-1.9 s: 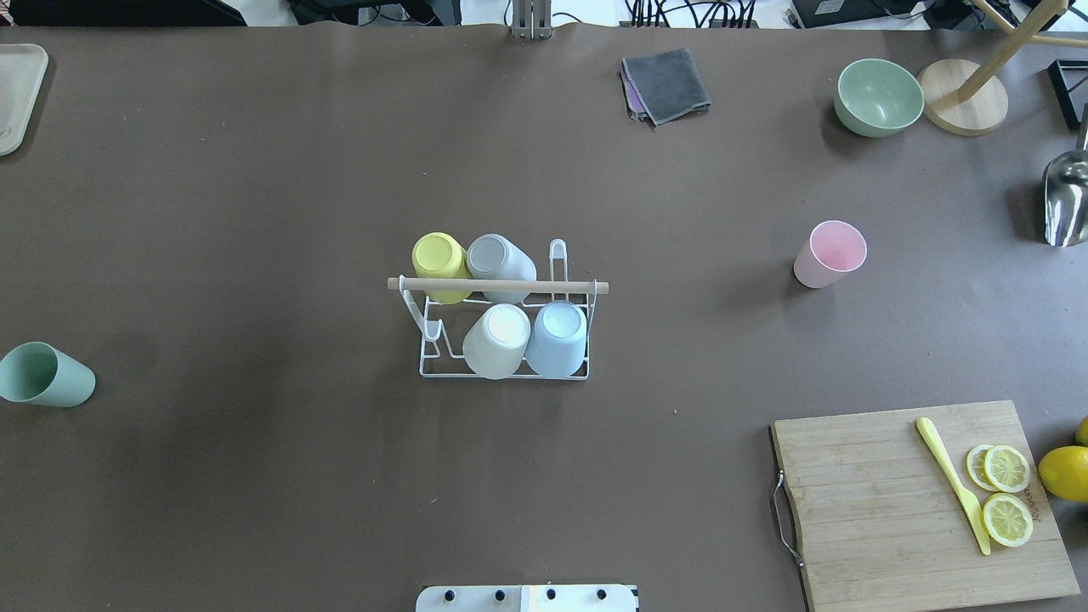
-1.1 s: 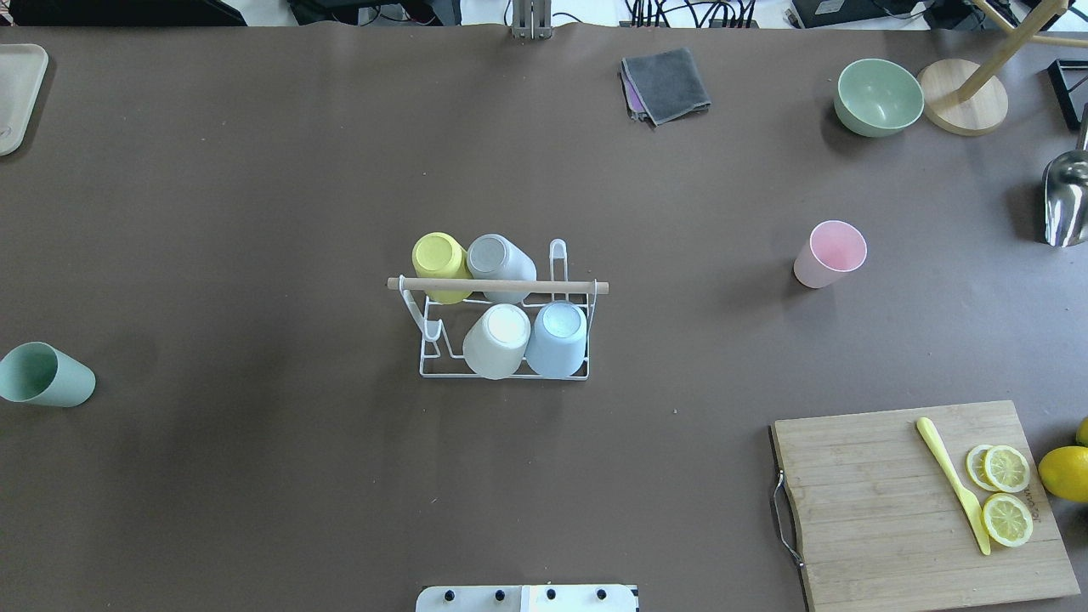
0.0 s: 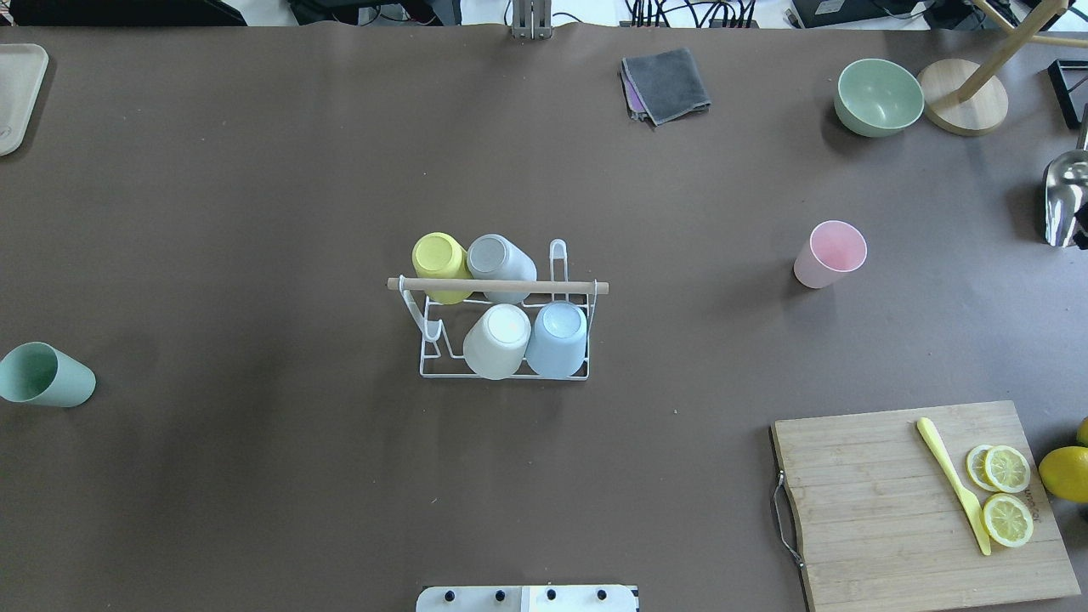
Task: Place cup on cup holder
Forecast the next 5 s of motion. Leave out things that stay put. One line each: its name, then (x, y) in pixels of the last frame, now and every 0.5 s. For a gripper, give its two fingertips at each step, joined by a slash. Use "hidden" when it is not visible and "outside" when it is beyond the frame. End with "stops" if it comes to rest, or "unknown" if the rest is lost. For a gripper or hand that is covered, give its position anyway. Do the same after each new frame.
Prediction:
robot's left gripper: outside outside outside outside outside/(47, 225) outside/(60, 264) (9, 274)/(70, 295) (24, 312)/(83, 334) (32, 337)/(82, 362) (37, 342)/(87, 366) (49, 346)/(99, 371)
robot's right gripper: (1066, 253)/outside (988, 222)/(1050, 208) (922, 181)/(982, 174) (898, 161)/(958, 168) (889, 152)/(946, 171) (829, 139)/(885, 143) (777, 162)/(830, 145) (763, 197)/(801, 162) (763, 245)/(788, 204) (759, 284)/(782, 241) (763, 301)/(781, 255)

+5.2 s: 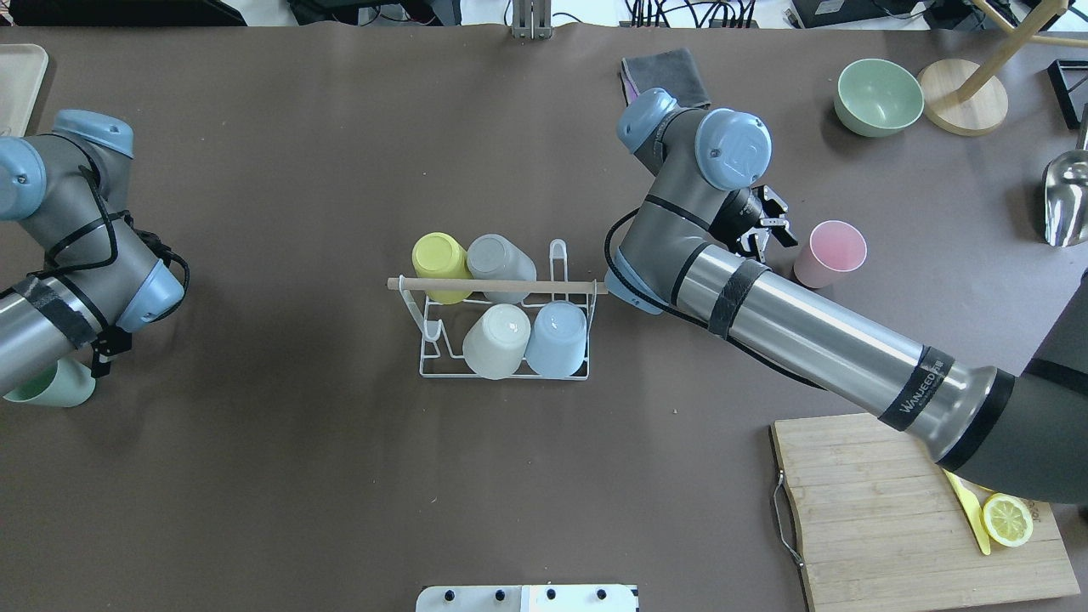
mint green cup: (48, 376) (48, 376) (48, 376) (48, 376) (48, 376) (48, 376) (46, 375) (36, 371) (15, 363) (5, 354) hidden
pink cup: (830, 253) (830, 254) (835, 255) (836, 257) (839, 256) (840, 255) (842, 253) (855, 232) (884, 184) (914, 159) (925, 157)
robot's left gripper: (47, 349)/(96, 375) (38, 350)/(85, 378) (35, 351)/(82, 379) (36, 352)/(82, 381) (42, 359)/(88, 389) (40, 362)/(85, 392) (34, 361)/(77, 392) (35, 369)/(67, 392) (3, 359)/(35, 383) outside outside
robot's right gripper: (767, 302)/(783, 255) (781, 295)/(793, 248) (794, 299)/(805, 252) (808, 299)/(817, 252) (817, 296)/(827, 249) (819, 298)/(829, 252) (819, 300)/(828, 255) (826, 287)/(833, 252) (858, 236)/(864, 200) (895, 187)/(909, 152) (907, 181)/(931, 149)

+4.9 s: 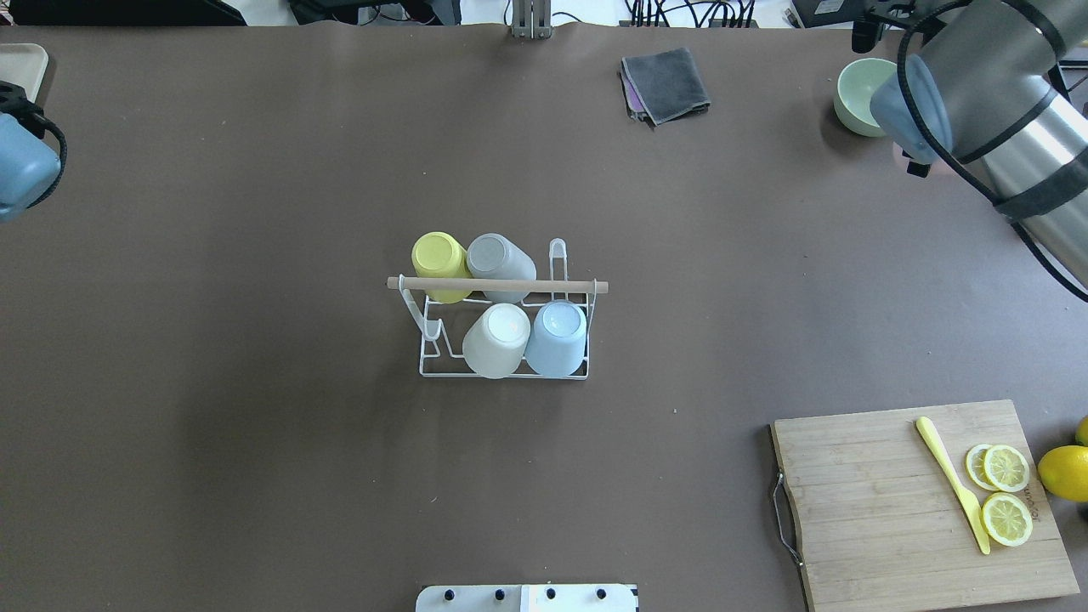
mint green cup: hidden (3, 221) (27, 187) (140, 121) (254, 110) (302, 135) (334, 214) (373, 287) (388, 316) (399, 311) (407, 312)
pink cup: (927, 156) (910, 164) (882, 156) (849, 150) (812, 132) (764, 114) (709, 81) (654, 73) (596, 129) (568, 183) (551, 199)
robot's left gripper: outside outside (33, 144)/(82, 172) (135, 97)/(182, 116) (249, 88)/(294, 106) (289, 131)/(333, 151) (347, 218)/(395, 245) (359, 260)/(409, 291) (368, 287)/(417, 318) (378, 283)/(428, 315) (396, 283)/(445, 318)
robot's right gripper: (909, 181)/(932, 148) (866, 187)/(895, 167) (825, 172)/(855, 157) (804, 165)/(832, 150) (768, 147)/(796, 128) (711, 114)/(738, 83) (684, 81)/(712, 42) (617, 79)/(654, 47) (556, 131)/(599, 110) (529, 182)/(573, 164) (508, 197)/(551, 175)

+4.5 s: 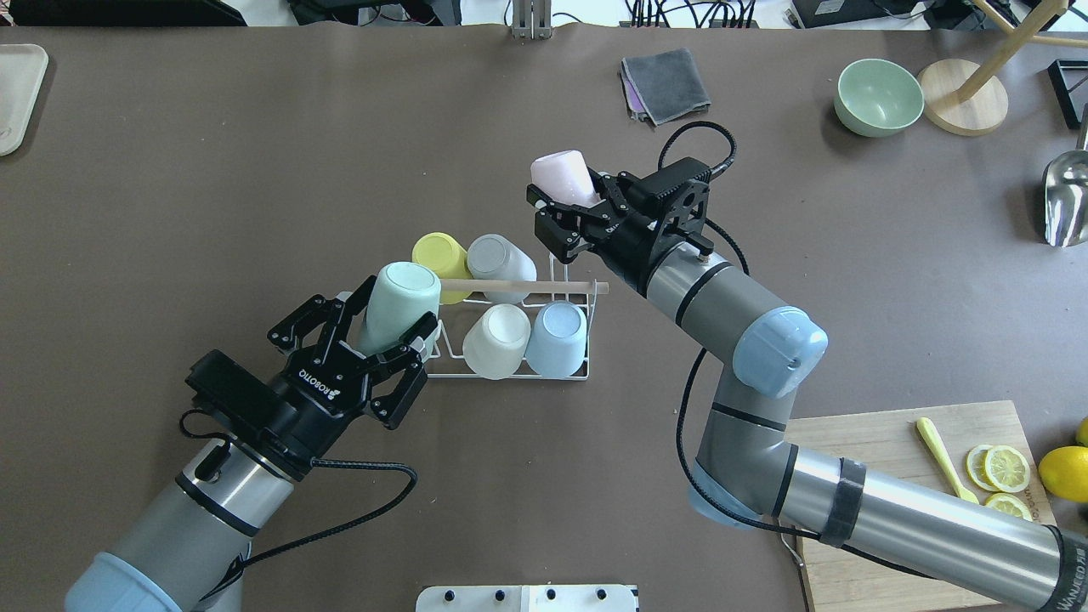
mint green cup: (400, 311) (408, 312) (415, 314) (420, 314) (423, 309) (425, 304) (425, 304) (427, 306) (427, 312) (428, 324) (430, 338)
pink cup: (566, 187) (550, 200) (536, 217) (536, 228) (540, 231) (538, 239) (555, 256) stops
robot's left gripper: (381, 283)/(430, 315) (396, 283)/(446, 318) (399, 288)/(447, 322) (403, 287)/(451, 321) (405, 285)/(452, 319) (408, 277)/(456, 310) (407, 275)/(455, 308) (411, 279)/(458, 312) (411, 285)/(457, 317) (411, 293)/(455, 324) (398, 290)/(460, 333)
robot's right gripper: (527, 183)/(571, 166) (507, 198)/(550, 176) (495, 222)/(537, 197) (501, 229)/(543, 203) (499, 234)/(541, 208) (497, 244)/(543, 214) (511, 256)/(566, 218) (519, 236)/(573, 197) (571, 175)/(615, 133) (604, 202)/(633, 156) (721, 159)/(734, 108)

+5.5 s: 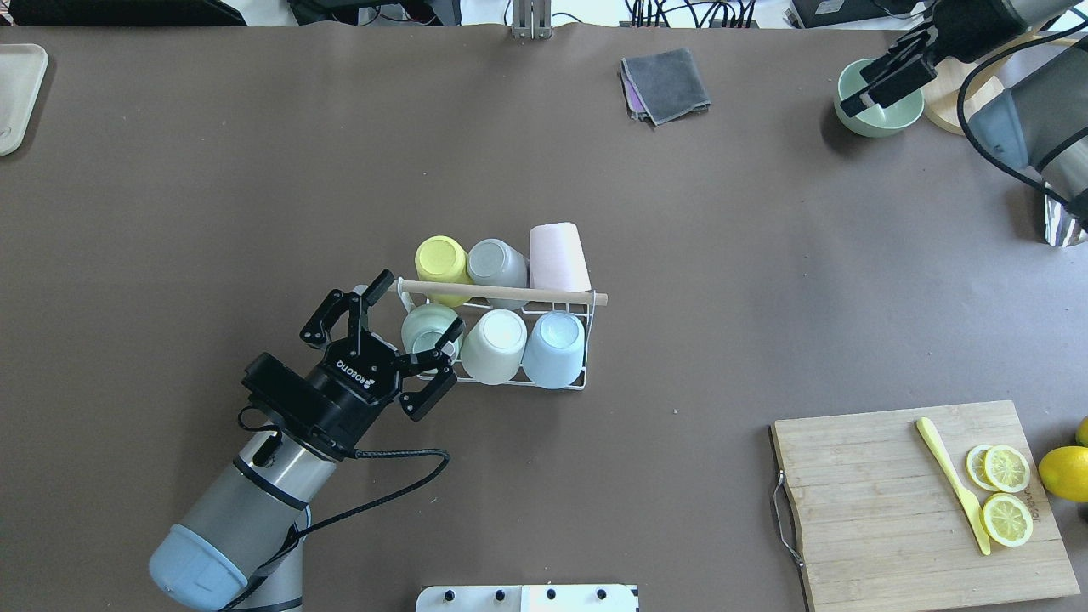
robot's left gripper: (394, 275)/(459, 319) (373, 206)/(443, 254) (351, 122)/(420, 175) (294, 46)/(367, 91) (223, 28)/(298, 69) (132, 32)/(203, 73) outside/(35, 88) outside outside outside outside
robot's right gripper: (835, 116)/(852, 87) (918, 99)/(969, 94) (1039, 177)/outside outside outside outside outside outside outside stops

